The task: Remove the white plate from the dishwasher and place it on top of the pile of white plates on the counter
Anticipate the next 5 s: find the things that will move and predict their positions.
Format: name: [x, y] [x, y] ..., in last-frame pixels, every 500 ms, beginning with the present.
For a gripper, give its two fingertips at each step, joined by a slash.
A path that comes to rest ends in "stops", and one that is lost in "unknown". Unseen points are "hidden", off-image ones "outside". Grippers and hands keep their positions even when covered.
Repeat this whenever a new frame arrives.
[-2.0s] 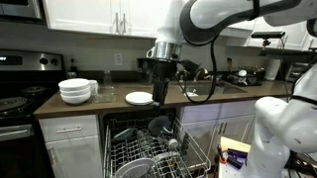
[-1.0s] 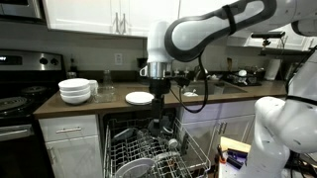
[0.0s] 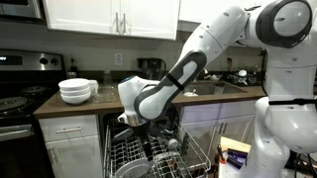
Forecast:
white plate: [135, 170] [135, 170] [135, 170] [135, 169] [133, 165] [134, 165] [134, 165] [134, 165] [134, 165] [136, 163] [138, 161]
gripper: [146, 146]/[150, 159] [141, 146]/[145, 161] [140, 149]/[143, 163] [134, 150]/[136, 162] [129, 154]/[130, 160] [128, 154]/[129, 161] [129, 153]/[130, 161] [131, 153]/[132, 160] [133, 153]/[134, 158] [134, 156]/[135, 158] [138, 155]/[138, 156]

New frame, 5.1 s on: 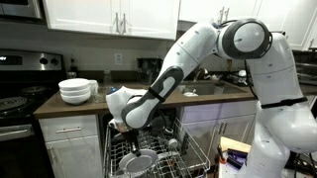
white plate: [138, 161] [136, 156] [130, 160] [132, 161] [133, 162] [134, 162] [134, 162] [134, 162] [134, 162] [133, 161] [135, 157]
gripper: [139, 154]/[139, 155] [140, 143]/[140, 144] [138, 124]/[138, 125] [141, 125]/[142, 129] [137, 133]/[139, 144] [136, 143]/[139, 153] [135, 147]/[139, 156] [134, 151]/[137, 158] [135, 154]/[135, 156] [135, 153]/[135, 154] [136, 150]/[137, 150]

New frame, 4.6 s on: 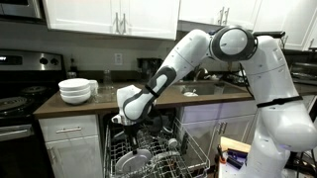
white plate: [133, 161] [135, 155] [137, 150] [138, 144] [139, 137] [140, 131] [140, 127] [140, 121] [137, 116] [138, 111] [138, 108]
gripper: [135, 153]/[135, 154] [137, 148]/[137, 148] [140, 139]/[141, 139] [138, 135]/[138, 136] [139, 131]/[139, 131] [140, 126]/[141, 127] [141, 124]/[141, 124] [140, 120]/[140, 121] [137, 115]/[138, 116] [140, 111]/[140, 112] [140, 114]/[140, 115]

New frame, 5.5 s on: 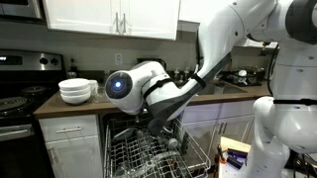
white plate: [138, 105] [138, 102] [139, 99] [139, 96] [139, 98] [140, 98] [140, 97] [139, 96] stops
gripper: [140, 111]/[140, 112] [141, 105]/[141, 106] [141, 102]/[141, 103] [141, 99]/[141, 100] [141, 101]/[141, 102] [144, 101]/[144, 102] [143, 98]/[143, 99] [141, 96]/[141, 97] [140, 96]/[140, 96] [139, 95]/[138, 96] [138, 95]/[138, 98]

